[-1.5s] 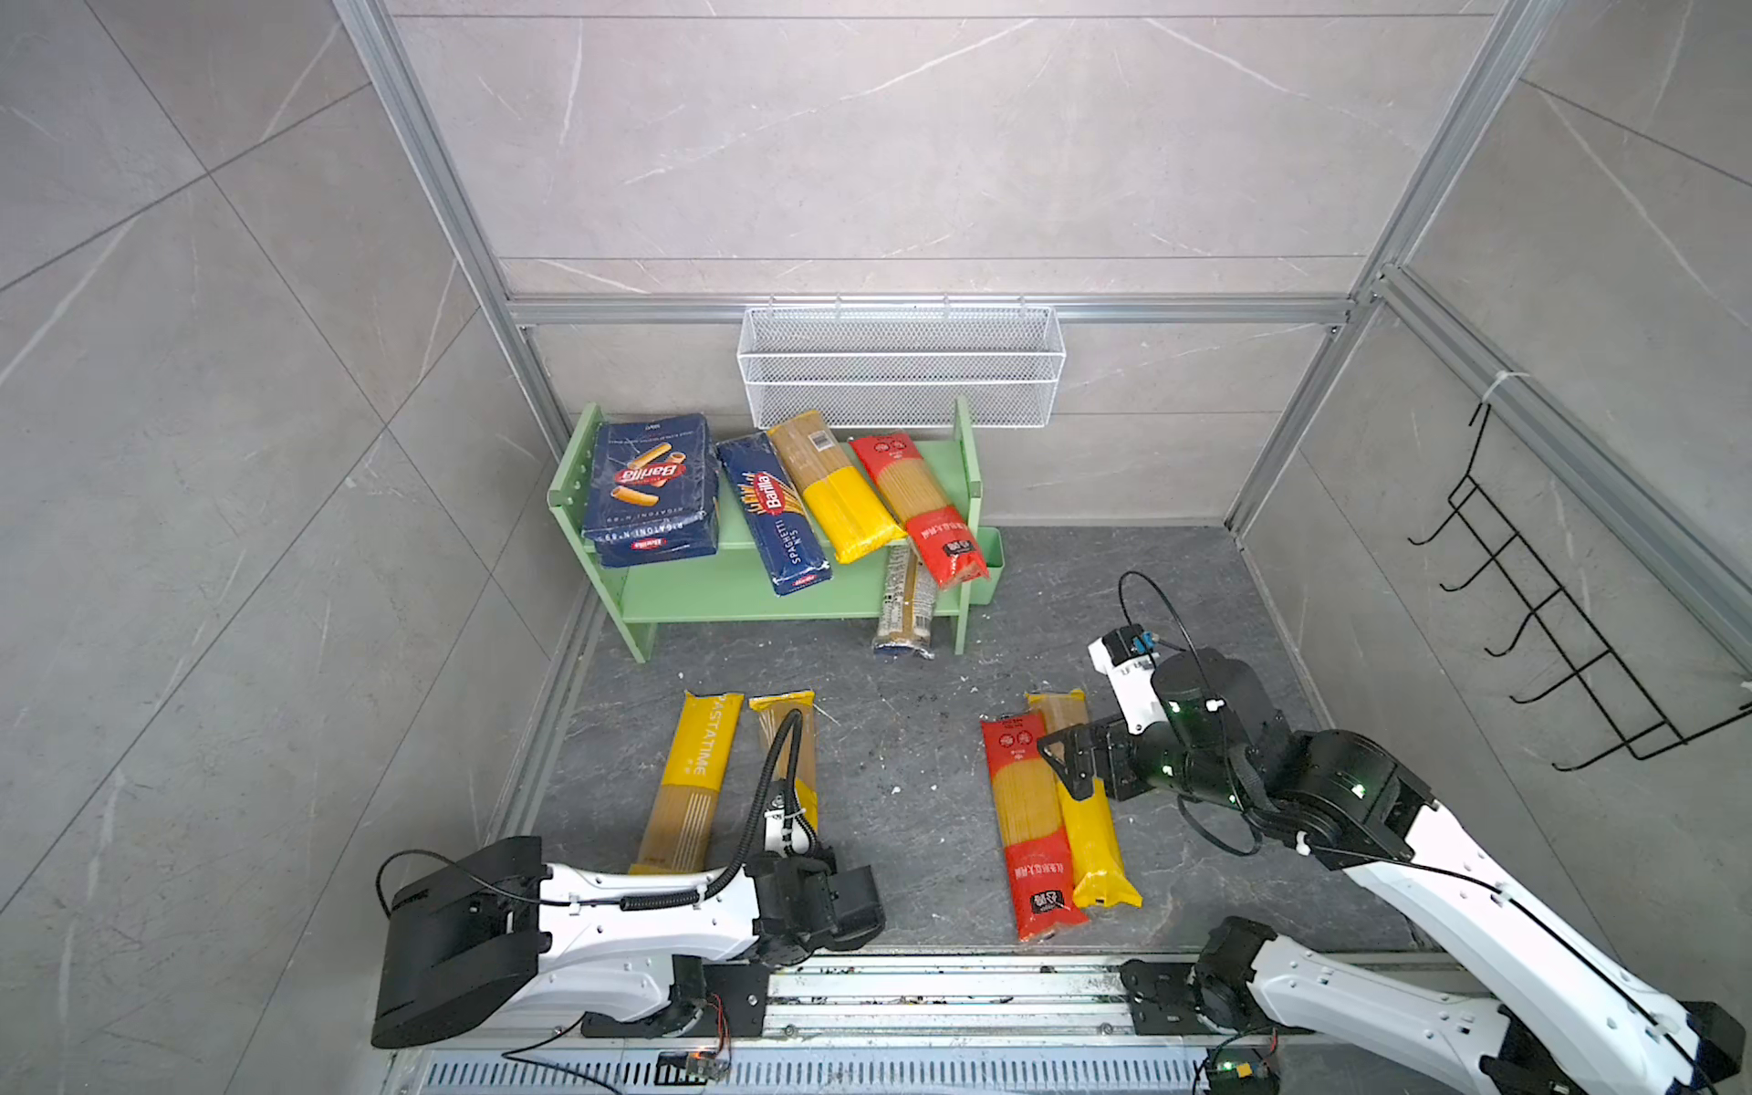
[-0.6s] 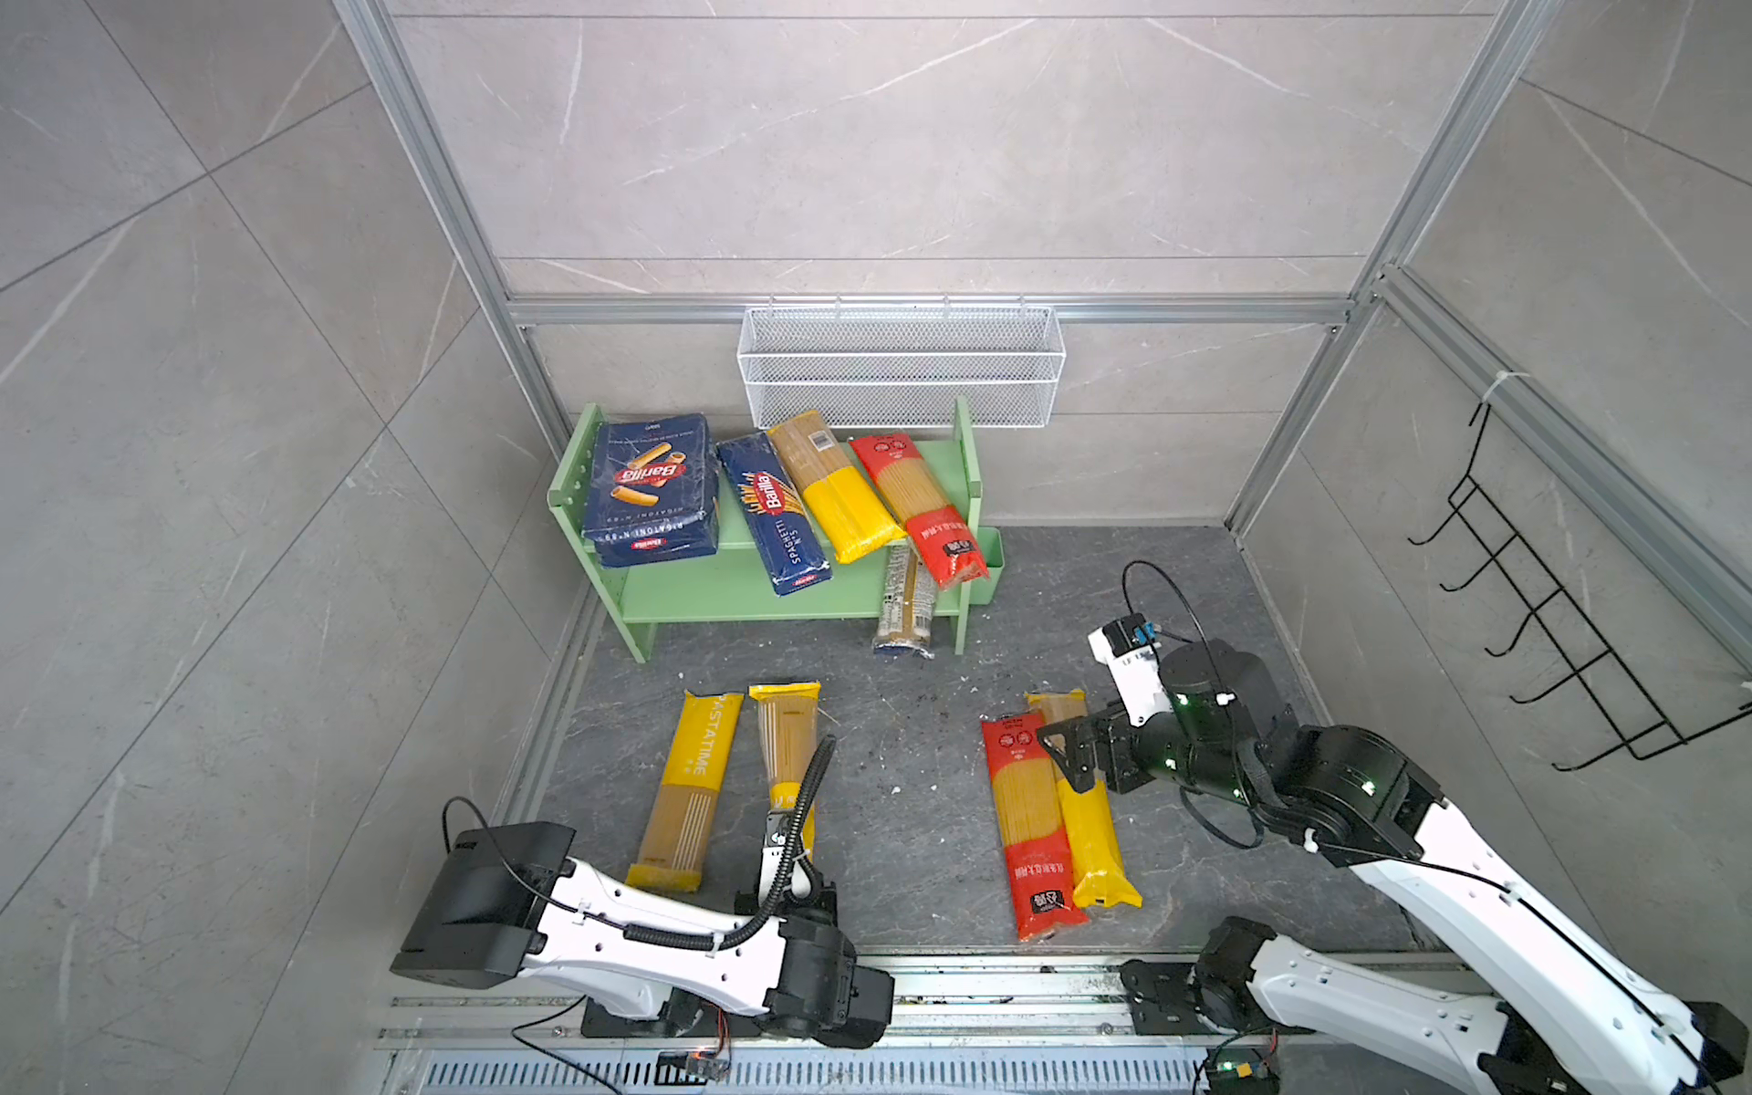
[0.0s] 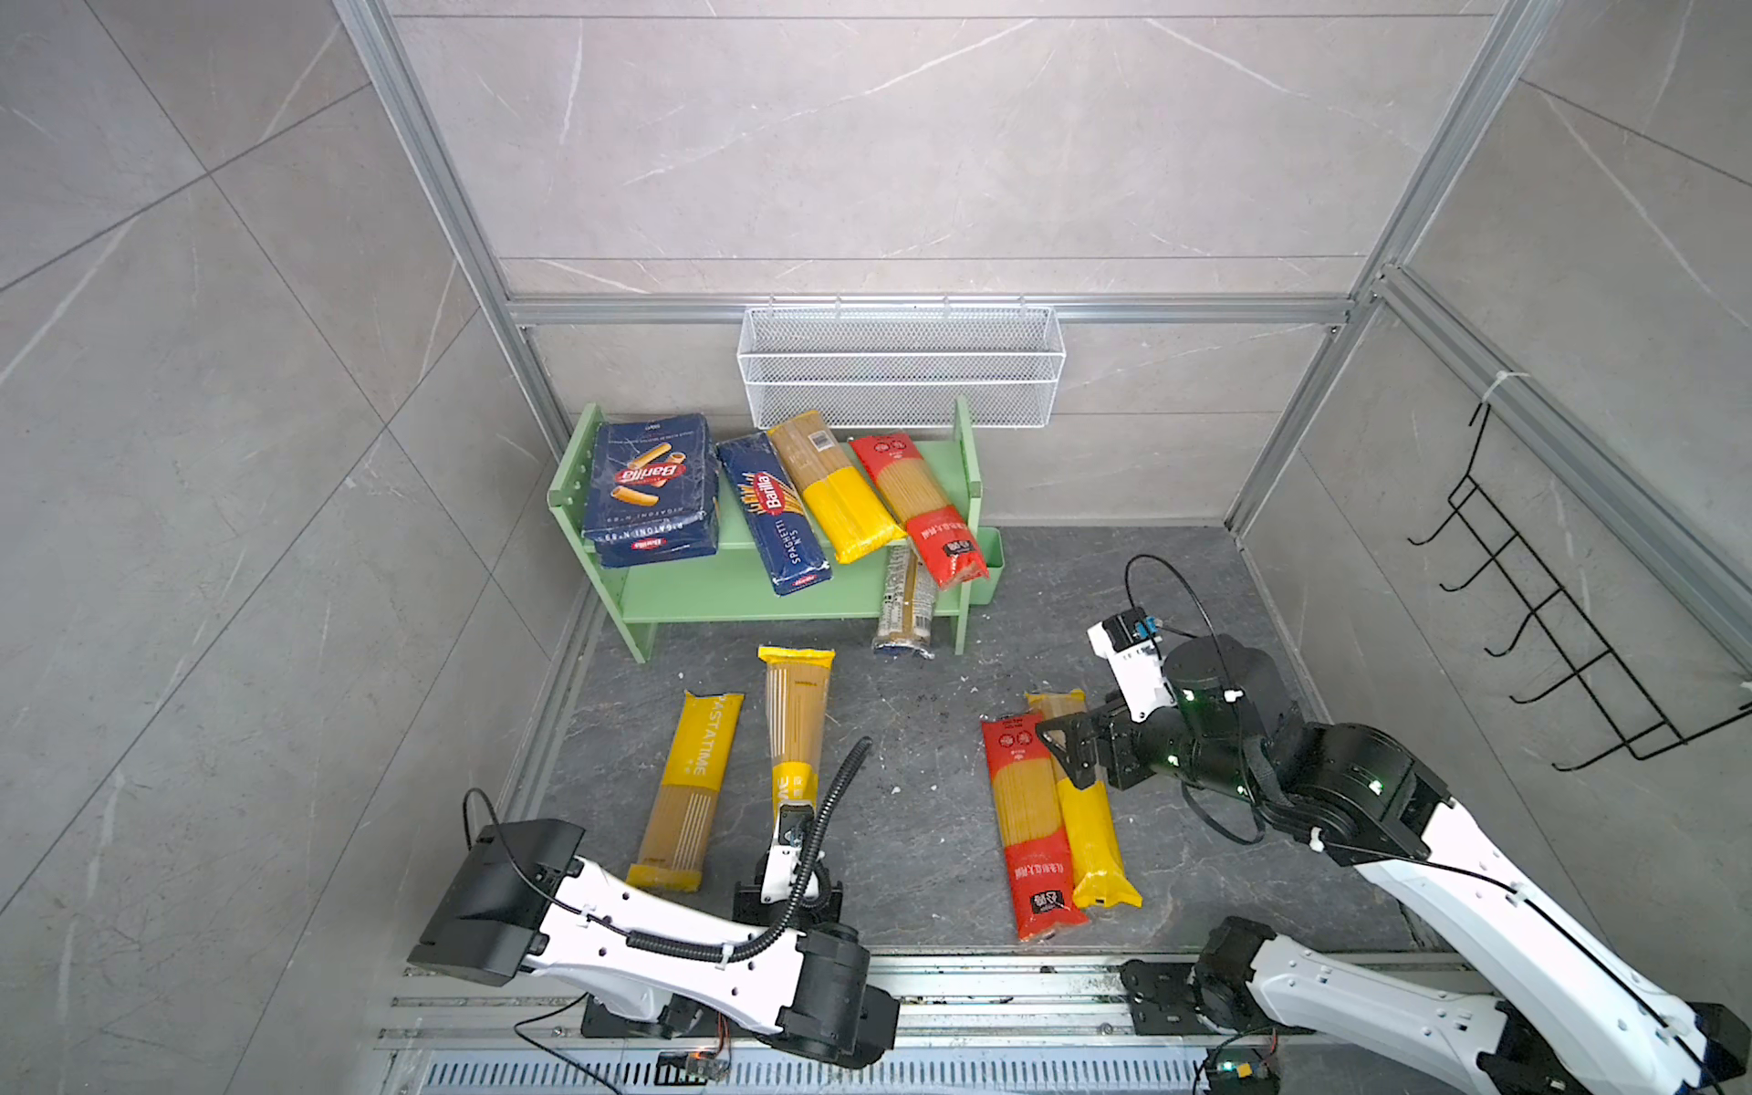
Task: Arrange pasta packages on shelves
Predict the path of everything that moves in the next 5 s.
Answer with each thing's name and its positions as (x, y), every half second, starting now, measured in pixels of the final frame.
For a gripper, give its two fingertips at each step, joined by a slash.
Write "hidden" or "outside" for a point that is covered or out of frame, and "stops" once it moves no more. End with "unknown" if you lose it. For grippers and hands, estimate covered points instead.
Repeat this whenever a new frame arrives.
yellow spaghetti bag: (794, 742) (798, 724) (803, 705) (807, 687) (819, 648) (833, 610) (854, 582) (862, 580) (859, 592) stops
robot's left gripper: (775, 838)/(794, 838) (752, 809)/(772, 806) (786, 785)/(804, 786) (789, 750)/(806, 751) (800, 708)/(816, 709) (812, 660)/(827, 661) (833, 623)/(848, 623) (840, 618)/(859, 618) (819, 615)/(875, 616) (772, 691)/(832, 689) (695, 797)/(760, 772)
robot's right gripper: (1038, 729)/(1106, 699) (1036, 722)/(1105, 693) (1045, 708)/(1115, 682) (1047, 697)/(1118, 672) (1049, 685)/(1122, 661) (1057, 664)/(1132, 643) (1065, 656)/(1143, 638) (1063, 654)/(1140, 637) (1077, 656)/(1155, 639) (1062, 679)/(1134, 659) (1031, 690)/(1095, 669)

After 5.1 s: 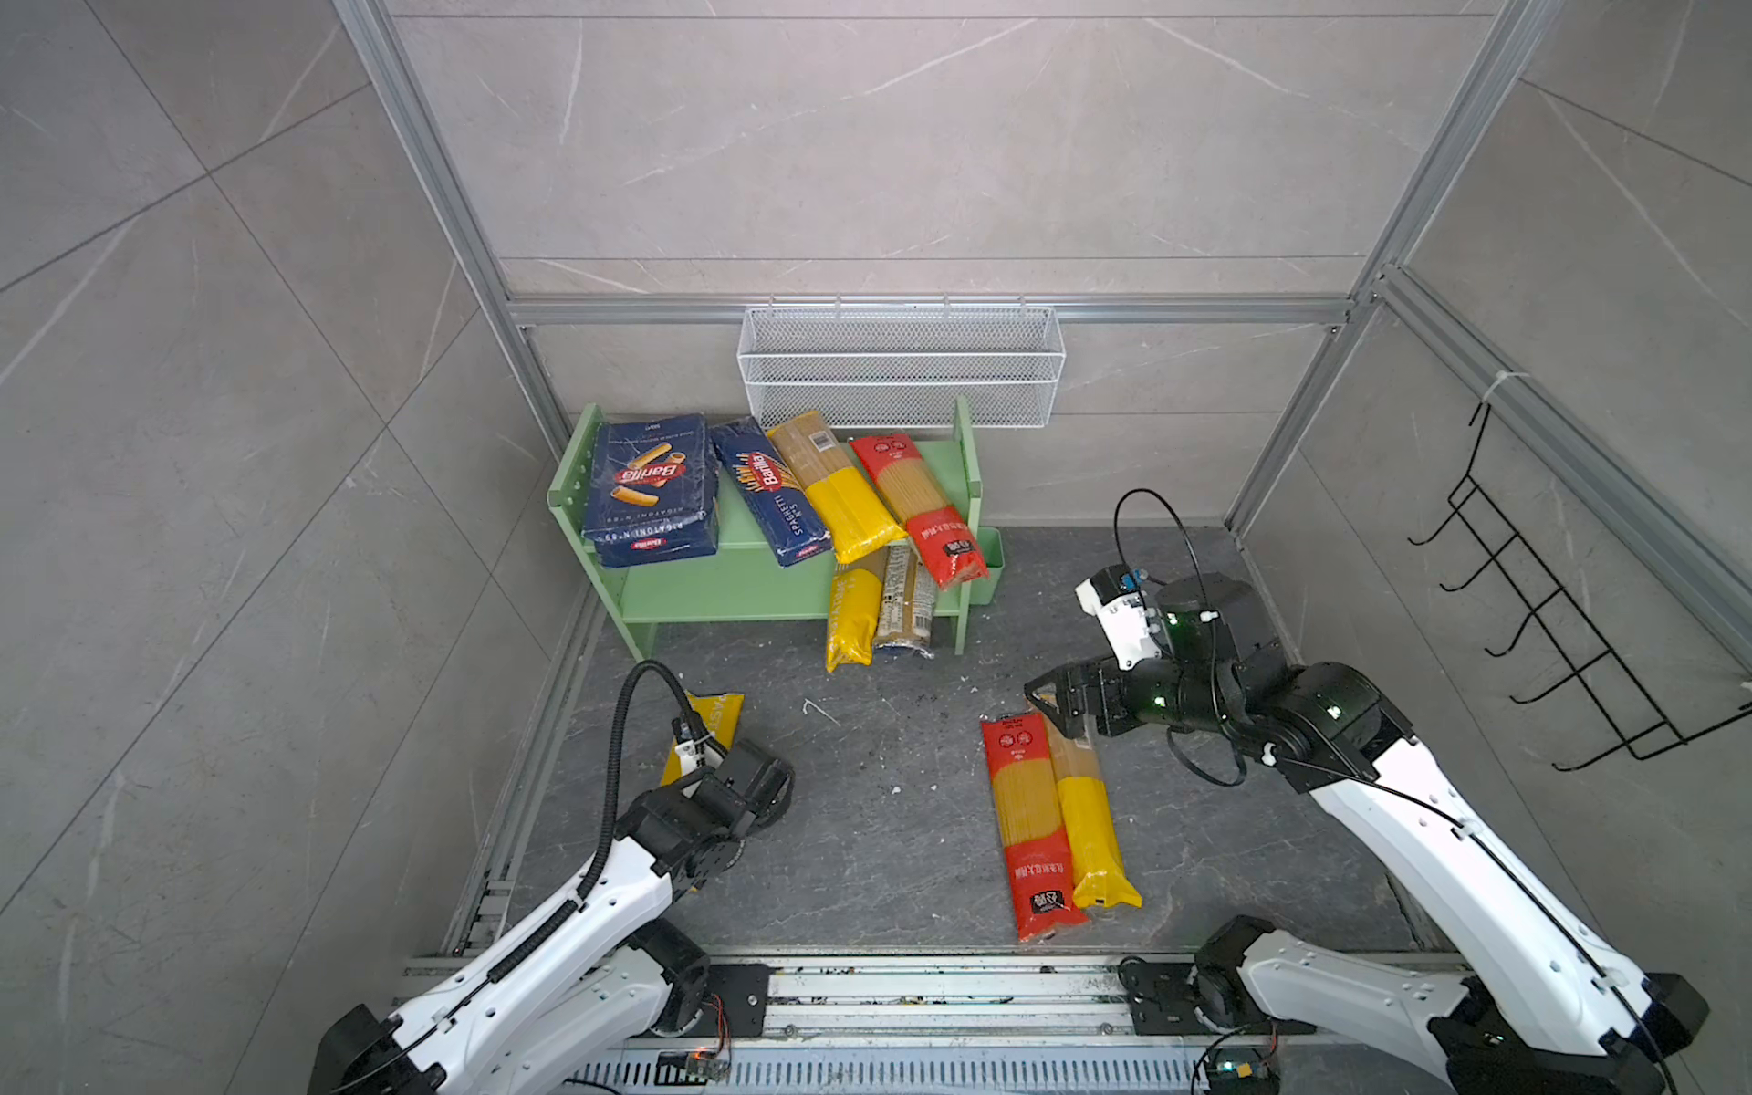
yellow spaghetti bag with clear window: (687, 788) (687, 788) (687, 788) (687, 788) (687, 788) (687, 788) (687, 788) (689, 787) (699, 781) (721, 774) (728, 770)
robot's left gripper: (688, 814)/(753, 786) (674, 844)/(736, 805) (685, 842)/(744, 805) (713, 819)/(768, 787) (752, 791)/(803, 763) (675, 836)/(732, 793) (646, 839)/(707, 788) (658, 837)/(717, 789) (675, 835)/(734, 793) (732, 817)/(793, 784) (710, 855)/(773, 811)

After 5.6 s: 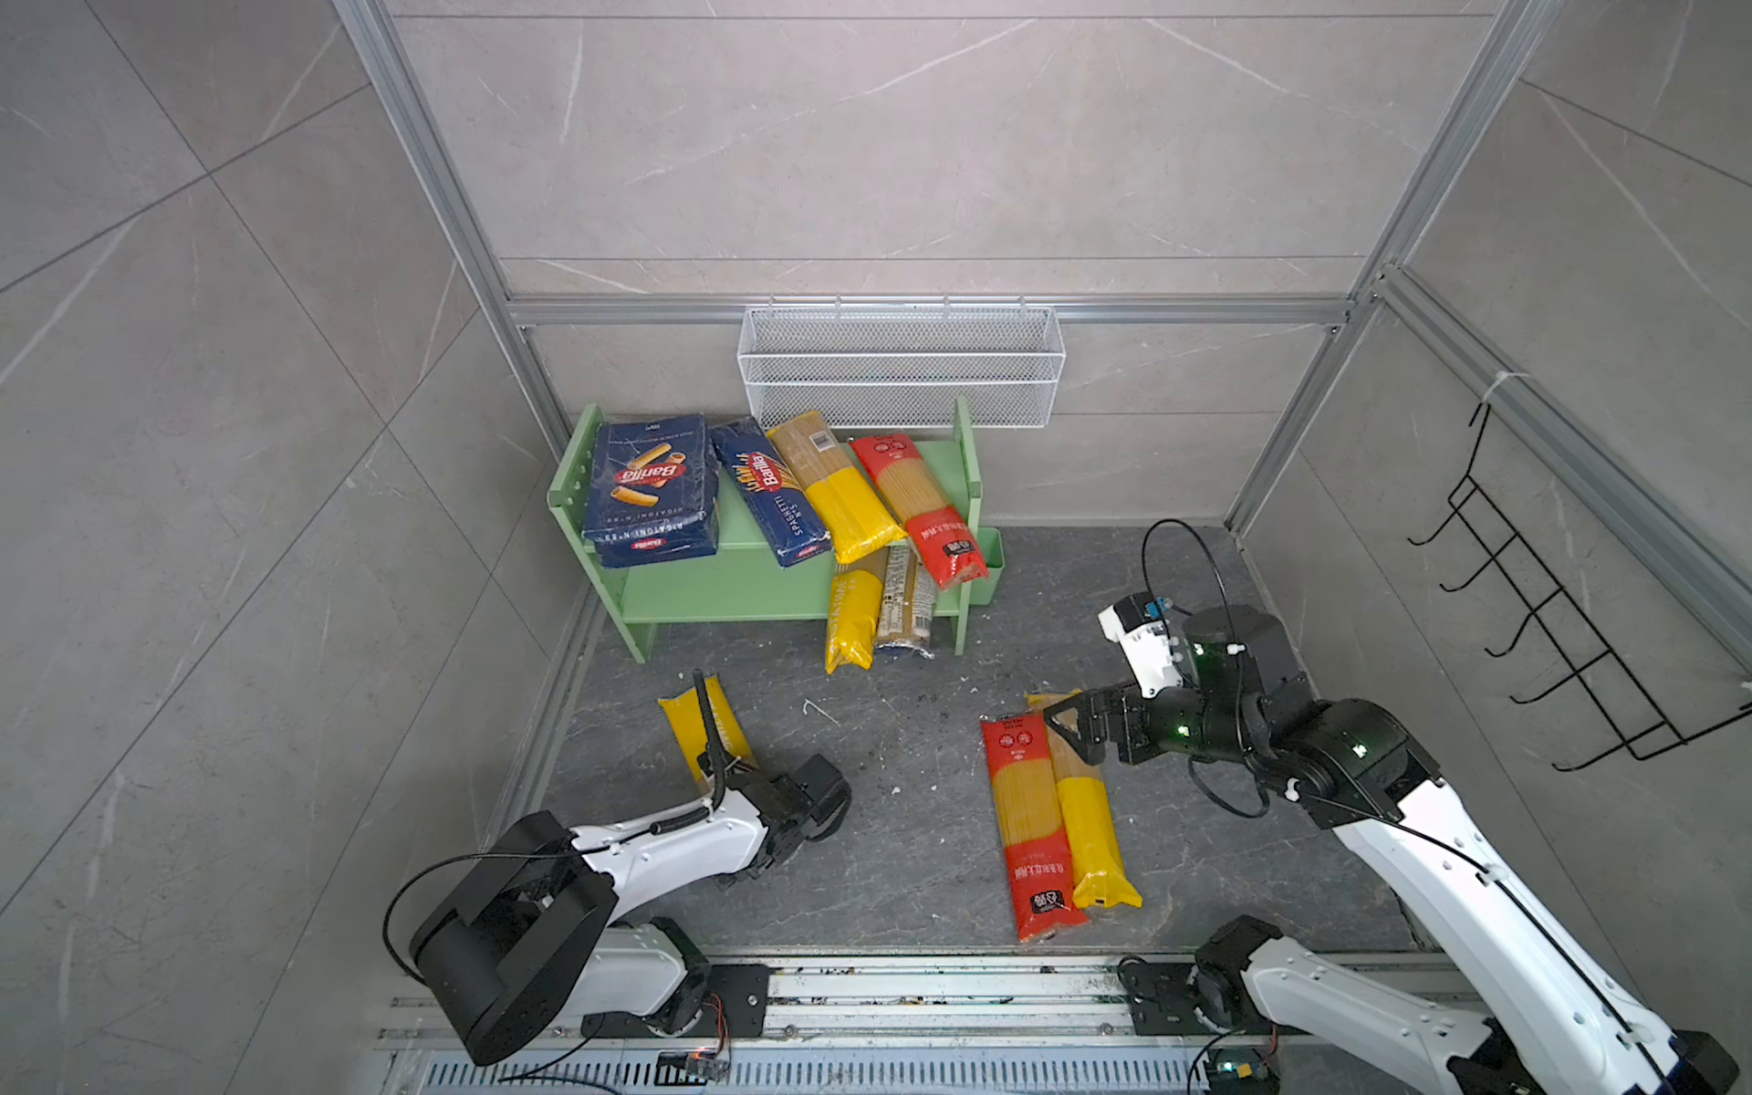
yellow spaghetti bag with clear window: (731, 772) (737, 779) (743, 786) (748, 789) (750, 780) (751, 771) (753, 758) (754, 727) (755, 696) (762, 657) (775, 612)
robot's left gripper: (716, 851)/(776, 805) (710, 834)/(760, 797) (727, 815)/(744, 803) (740, 846)/(760, 835) (742, 845)/(765, 835) (743, 819)/(768, 812) (742, 808)/(768, 805) (754, 787)/(779, 786) (755, 749)/(780, 748) (748, 707)/(772, 705) (763, 658)/(784, 655)
robot's right gripper: (1046, 715)/(1108, 696) (1059, 727)/(1122, 707) (1085, 737)/(1149, 715) (1075, 733)/(1136, 711) (1032, 728)/(1086, 711) (1006, 711)/(1058, 698) (997, 685)/(1051, 671) (998, 683)/(1052, 667) (1000, 668)/(1056, 653) (1010, 660)/(1070, 645) (1022, 649)/(1088, 636)

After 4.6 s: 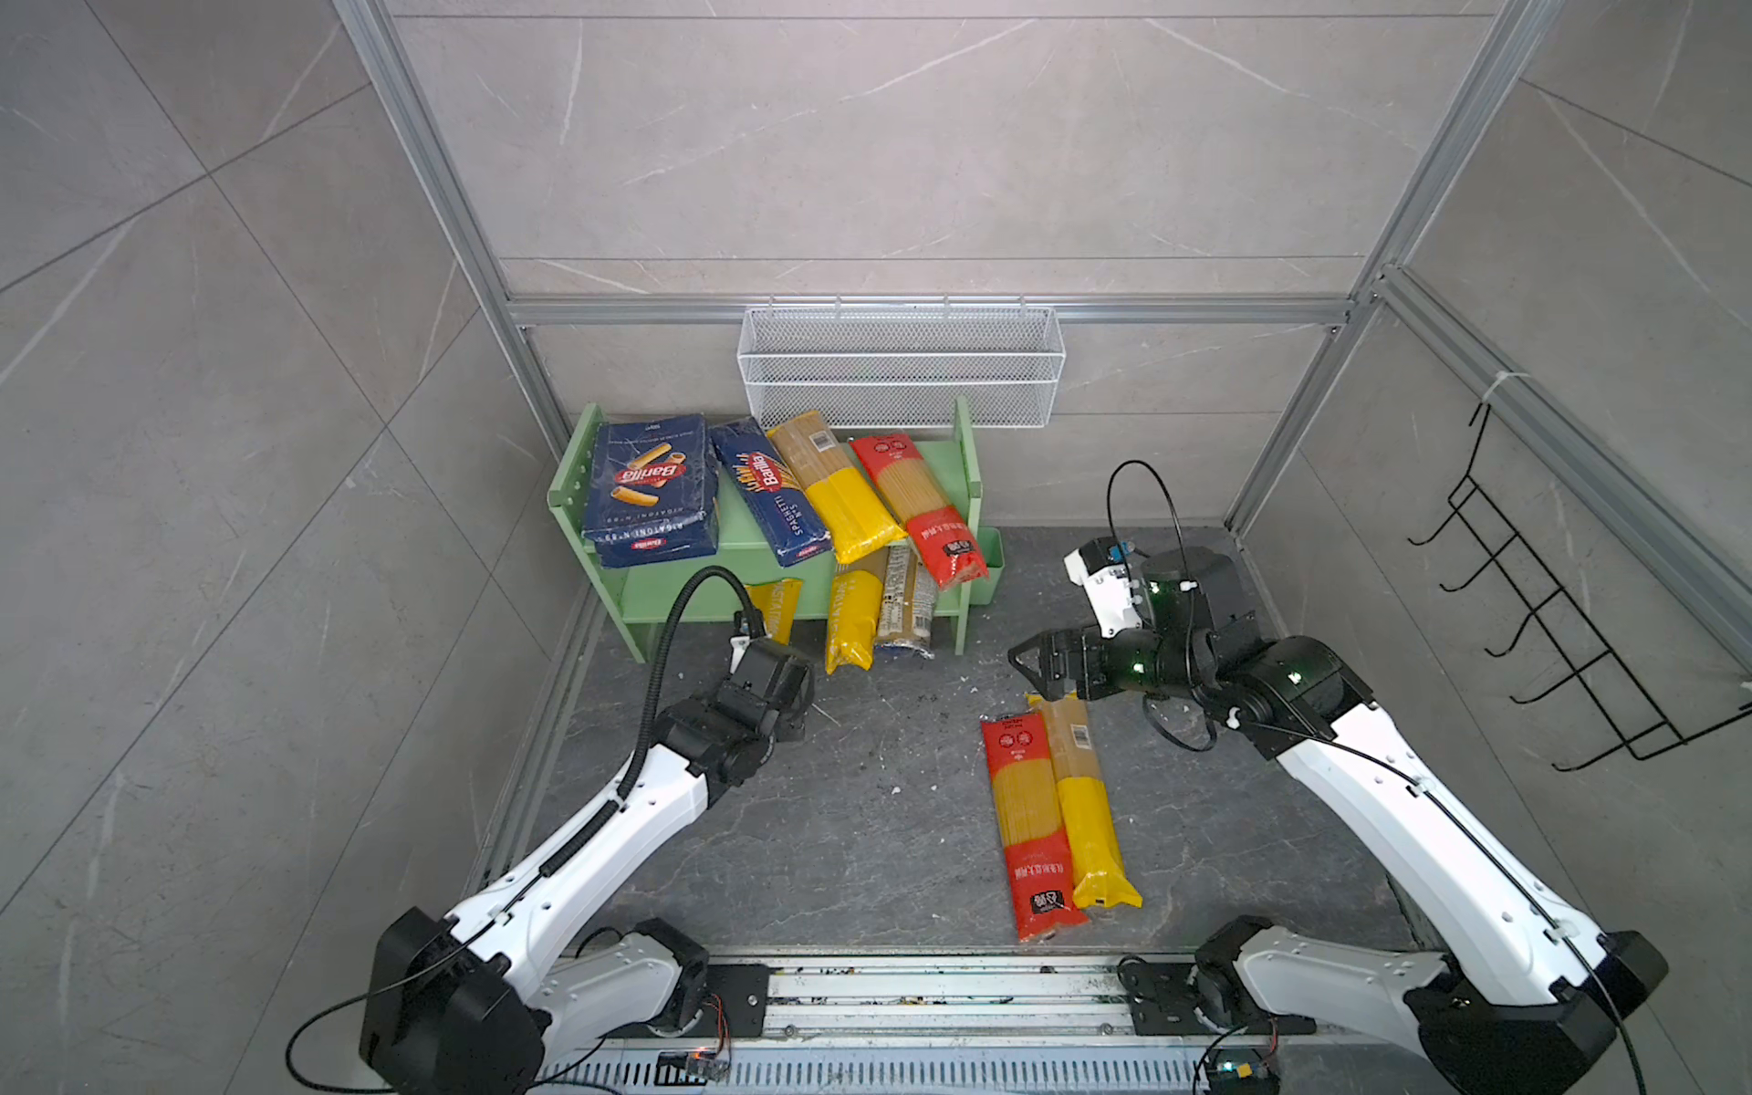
yellow spaghetti bag with clear window: (764, 649) (777, 602) (794, 589) stops
red spaghetti bag: (1032, 824) (1032, 824) (1032, 824) (1032, 824) (1032, 824) (1032, 824) (1032, 824) (1002, 816) (973, 808) stops
robot's left gripper: (754, 697)/(776, 695) (769, 648)/(790, 646) (785, 621)/(806, 619) (770, 625)/(815, 621) (780, 643)/(834, 643) (764, 765)/(831, 766) (745, 811)/(814, 806) (706, 824)/(773, 812) (751, 807)/(824, 811) (865, 812)/(934, 832) (903, 829)/(965, 862)
robot's right gripper: (1010, 656)/(1072, 642) (1024, 650)/(1090, 637) (1034, 648)/(1102, 636) (1038, 652)/(1108, 642) (1043, 716)/(1113, 711) (1000, 851)/(1071, 829) (1004, 898)/(1077, 879) (906, 908)/(977, 883) (913, 874)/(982, 849) (1016, 813)/(1089, 808) (1032, 810)/(1105, 809)

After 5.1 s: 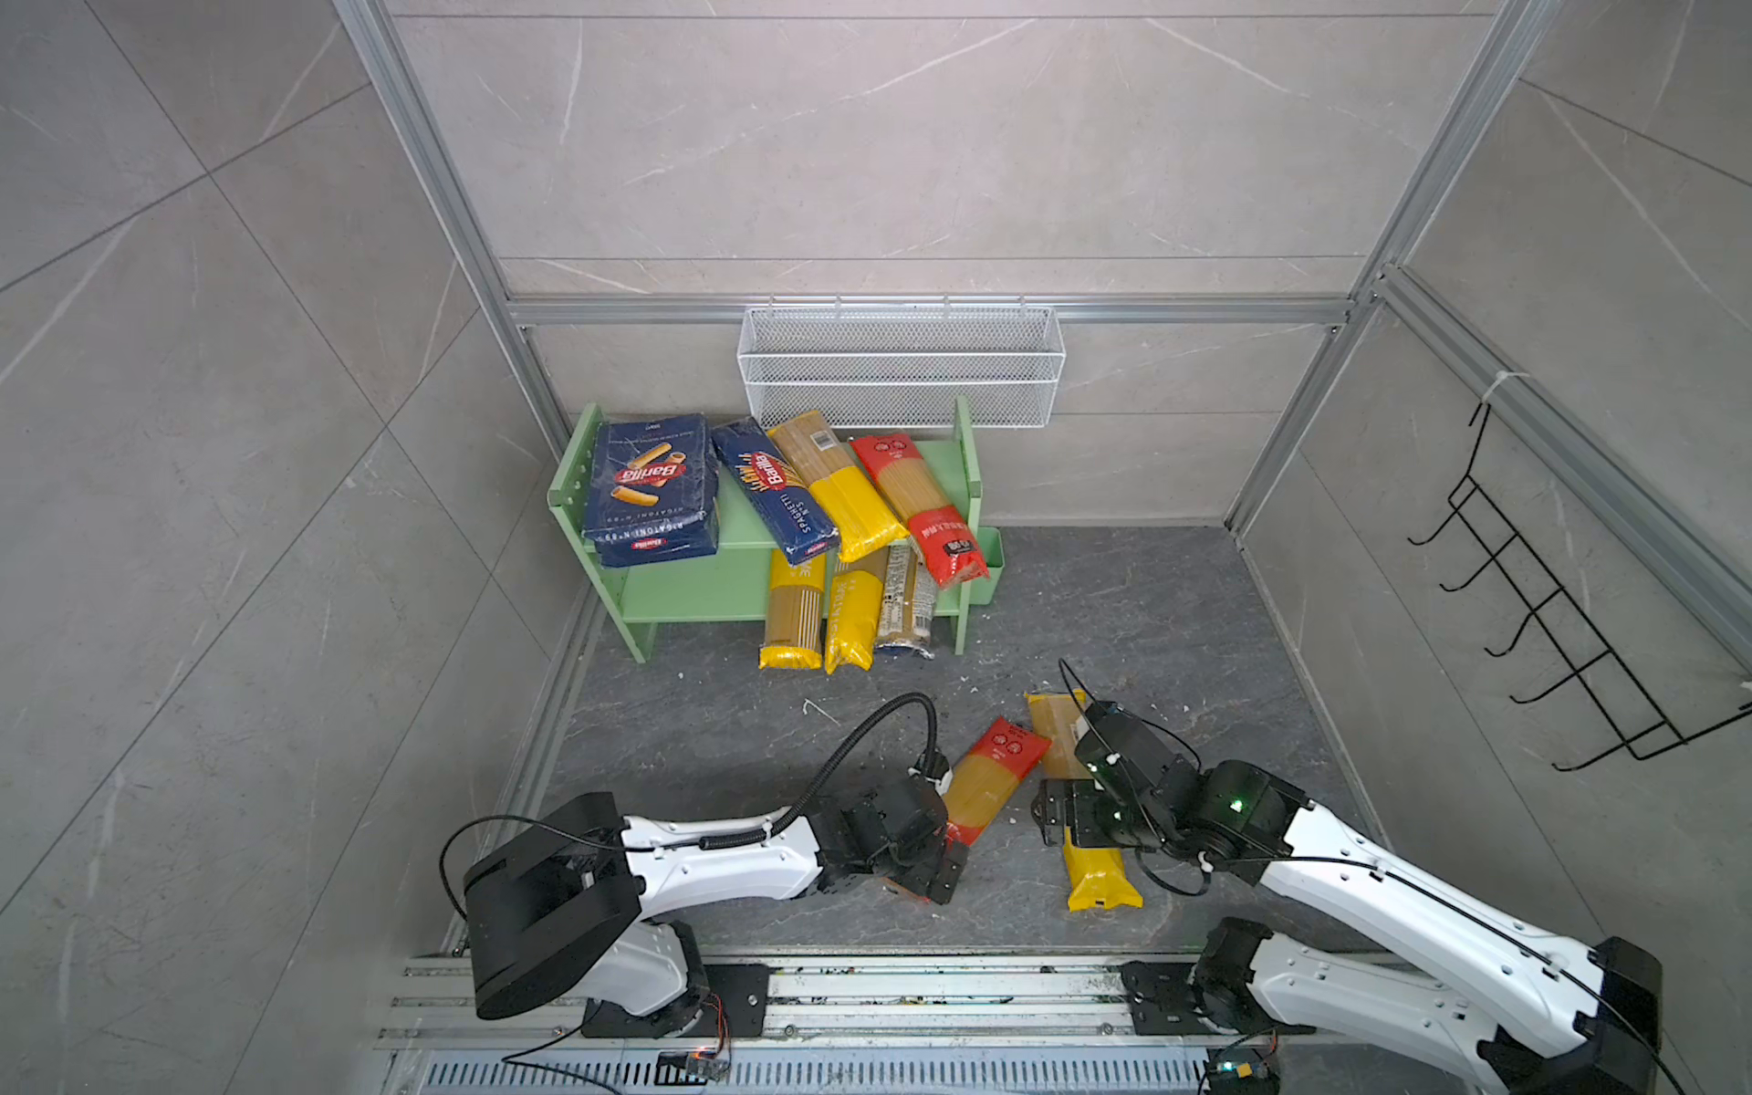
red spaghetti bag: (964, 808) (964, 808) (966, 808) (935, 817) (867, 815) (797, 788) (742, 751) (687, 714) (723, 690) (728, 660) (723, 668)
robot's left gripper: (900, 831)/(962, 866) (893, 836)/(955, 875) (917, 842)/(956, 859) (923, 854)/(936, 858) (830, 877)/(845, 880) (801, 853)/(818, 854) (757, 833)/(775, 829) (686, 791)/(703, 786) (725, 744)/(741, 742) (723, 727)/(738, 725) (714, 720)/(729, 717)
robot's right gripper: (1034, 811)/(1107, 810) (1042, 806)/(1116, 803) (1064, 810)/(1139, 804) (1069, 808)/(1144, 801) (1032, 786)/(1104, 773) (994, 760)/(1061, 742) (982, 752)/(1047, 731) (975, 746)/(1039, 726) (983, 738)/(1048, 716) (996, 727)/(1063, 708) (995, 721)/(1061, 703)

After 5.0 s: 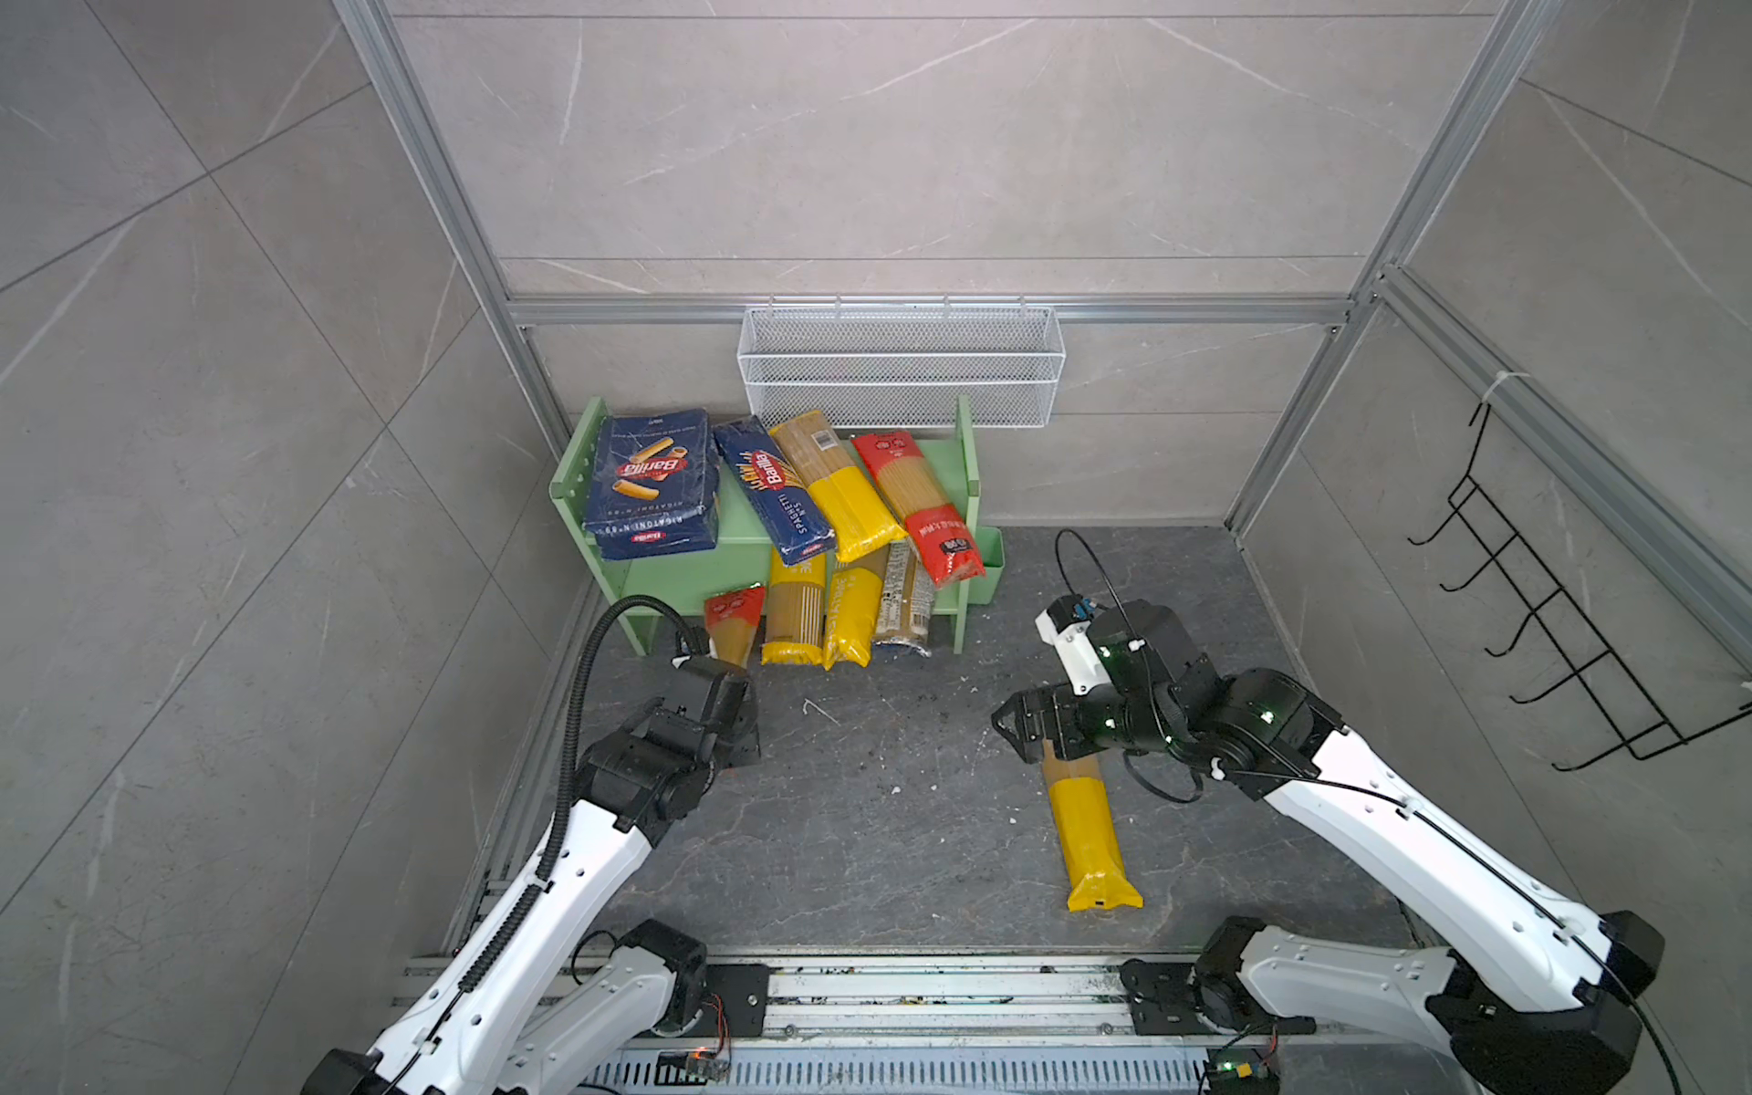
red spaghetti bag: (723, 668) (742, 641) (721, 599) (738, 584) (744, 588) (742, 600) stops
yellow spaghetti bag: (1084, 799) (1084, 799) (1084, 799) (1084, 799) (1084, 799) (1084, 799) (1084, 799) (1082, 799) (1018, 784) (1000, 779) (997, 778)
robot's left gripper: (714, 720)/(729, 717) (731, 685)/(746, 684) (710, 642)/(724, 640) (728, 617)/(742, 615) (715, 615)/(759, 610) (705, 597)/(754, 589) (781, 661)/(834, 665) (860, 768)/(913, 788) (809, 788)/(863, 800) (813, 796)/(873, 813) (903, 795)/(969, 825)
robot's right gripper: (995, 721)/(1061, 703) (1007, 722)/(1075, 703) (1023, 715)/(1093, 698) (1025, 707)/(1097, 693) (1025, 706)/(1098, 692) (1029, 714)/(1101, 701) (1047, 783)/(1121, 776) (1047, 828)/(1119, 834) (940, 838)/(1010, 829) (931, 809)/(1002, 802) (1037, 805)/(1113, 809)

